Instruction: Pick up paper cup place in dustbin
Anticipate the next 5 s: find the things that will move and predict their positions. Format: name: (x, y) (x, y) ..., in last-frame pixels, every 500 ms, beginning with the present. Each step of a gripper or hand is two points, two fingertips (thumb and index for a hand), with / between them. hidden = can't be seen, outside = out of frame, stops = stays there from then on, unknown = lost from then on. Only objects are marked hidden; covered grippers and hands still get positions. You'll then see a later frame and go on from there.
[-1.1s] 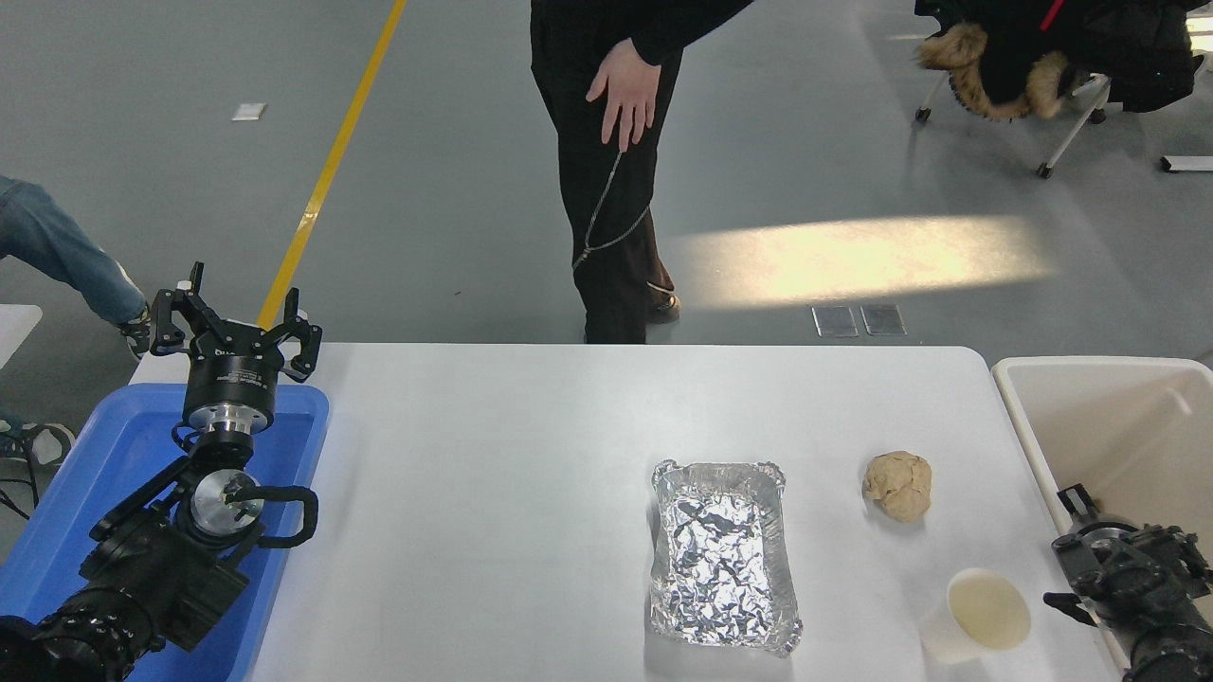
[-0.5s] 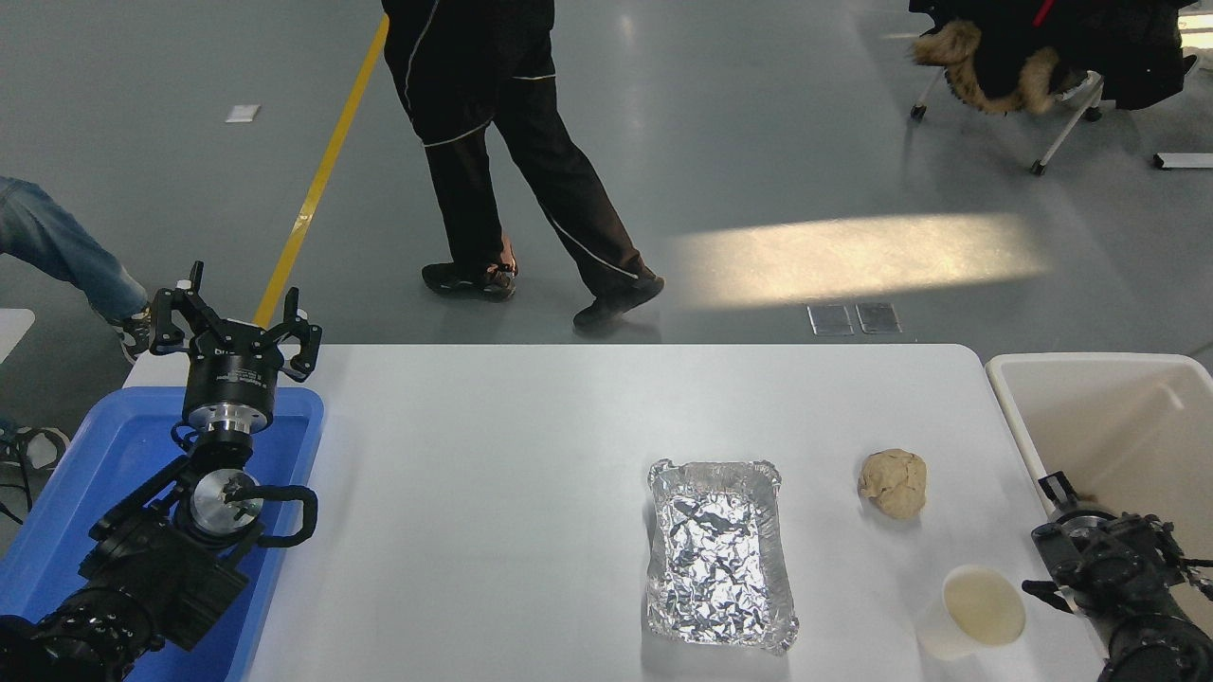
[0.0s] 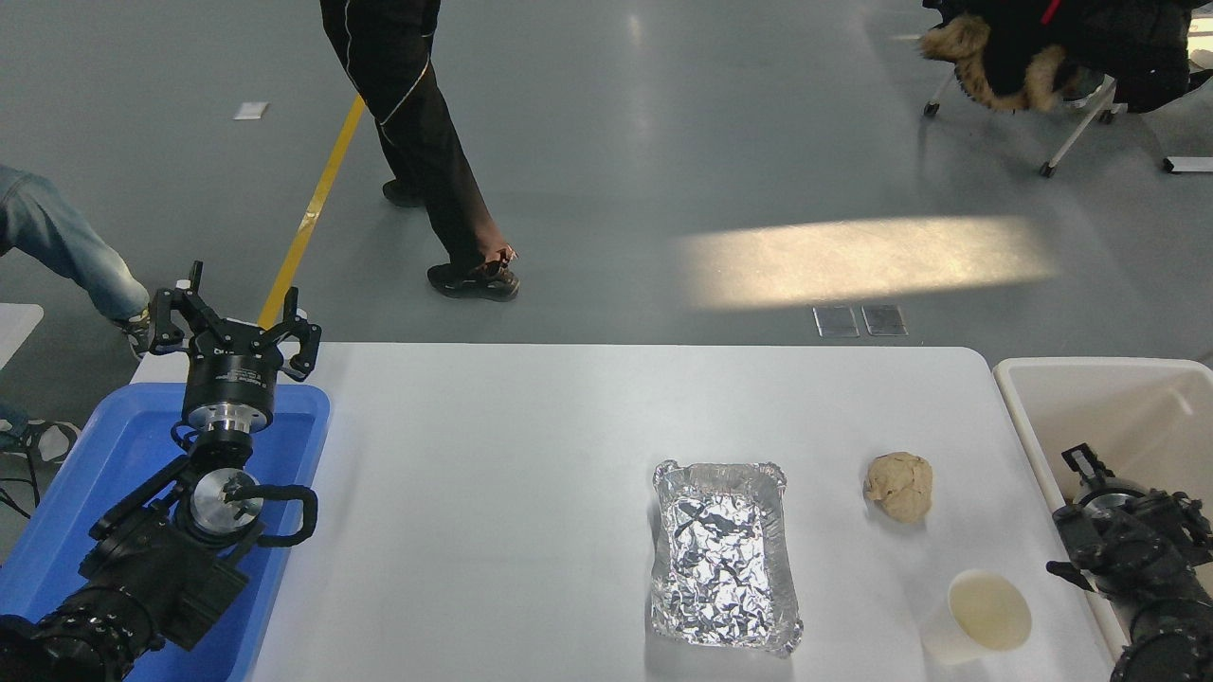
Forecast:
human hand (person in jeans) on the left: outside outside (12, 254)/(17, 274) (20, 263)/(31, 287) (27, 277)/(38, 299) stops
robot's right gripper: (1095, 455)/(1143, 522) (1192, 387)/outside (1095, 320)/(1169, 371) (904, 340)/(998, 361) (811, 380)/(920, 386) (832, 408)/(946, 420) (958, 485)/(1064, 517) (1018, 601)/(1119, 655) (1014, 607)/(1106, 667) (1035, 654)/(1042, 658) (1018, 651)/(1018, 651)

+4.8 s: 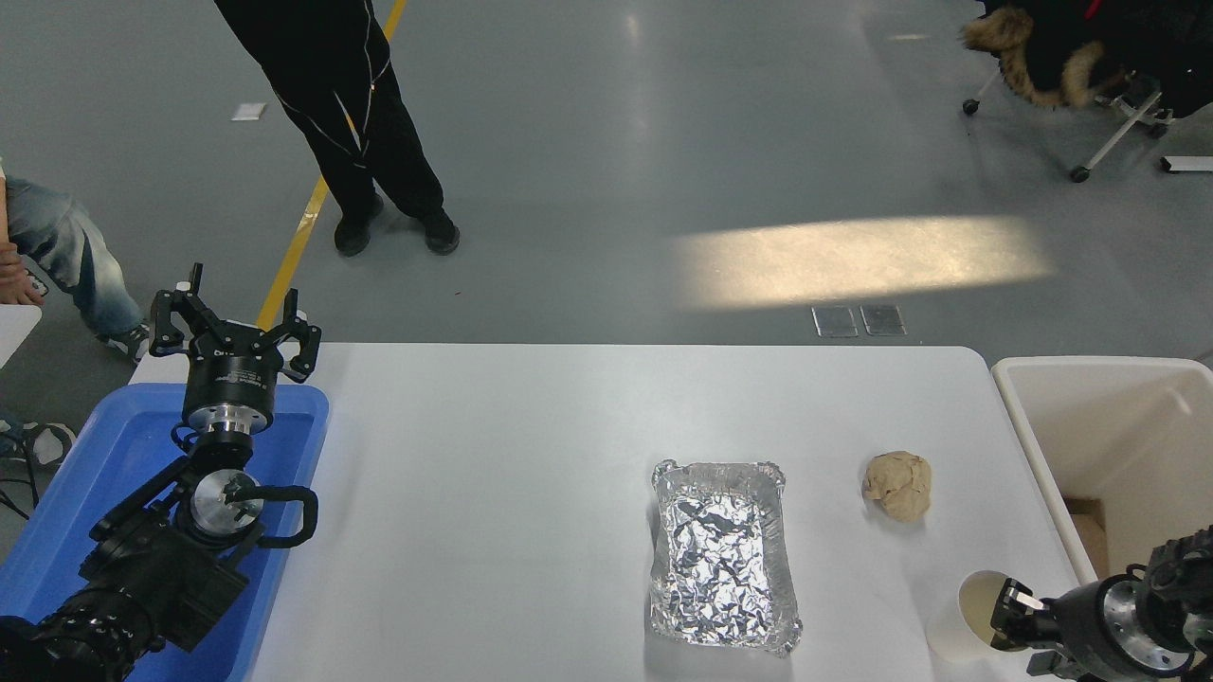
white paper cup: (980, 618) (1004, 569) (986, 472) (920, 358) (935, 372) (1064, 424) (1155, 480) hidden hidden hidden hidden
robot's right gripper: (1018, 656)/(1018, 656) (1035, 619)/(1035, 619) (1024, 493)/(1024, 493) (949, 383)/(949, 383) (970, 404)/(970, 404) (1099, 441)/(1099, 441) (1198, 507)/(1204, 511) (1197, 503)/outside (1197, 496)/outside (1168, 480)/outside (1048, 388)/(1128, 442)

